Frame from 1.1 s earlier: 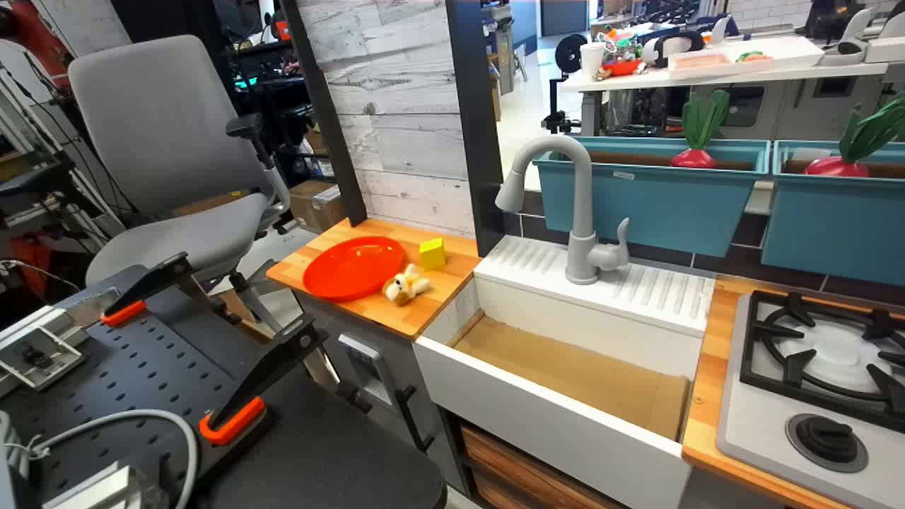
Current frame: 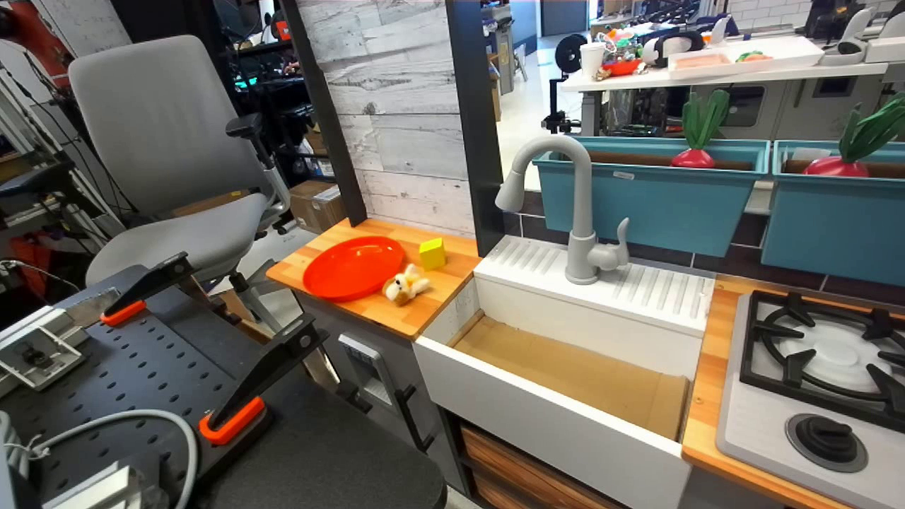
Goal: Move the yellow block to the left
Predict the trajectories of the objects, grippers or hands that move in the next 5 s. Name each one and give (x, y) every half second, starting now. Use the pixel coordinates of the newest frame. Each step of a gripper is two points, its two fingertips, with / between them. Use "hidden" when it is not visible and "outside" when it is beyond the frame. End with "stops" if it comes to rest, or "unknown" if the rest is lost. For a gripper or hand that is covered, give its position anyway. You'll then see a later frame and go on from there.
gripper: outside outside outside outside/(169, 17) (342, 126)/(306, 118) (392, 195)/(359, 175) (398, 206)/(370, 184) (422, 241)/(401, 214) (438, 261)/(420, 233) (434, 269)/(426, 255) (425, 263)/(419, 254)

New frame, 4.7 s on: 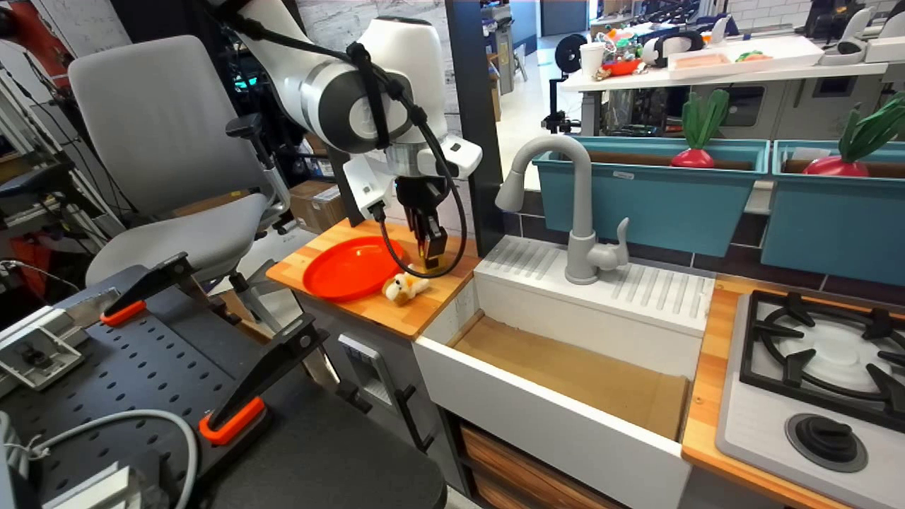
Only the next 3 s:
yellow block: (431, 253) (414, 243) (363, 223) (342, 226) (324, 230) (326, 235) (328, 239)
gripper: (431, 267)/(426, 258) (416, 257)/(410, 248) (366, 234)/(359, 228) (333, 230)/(325, 225) (328, 239)/(319, 235) (333, 245)/(321, 239) (339, 244)/(313, 232)

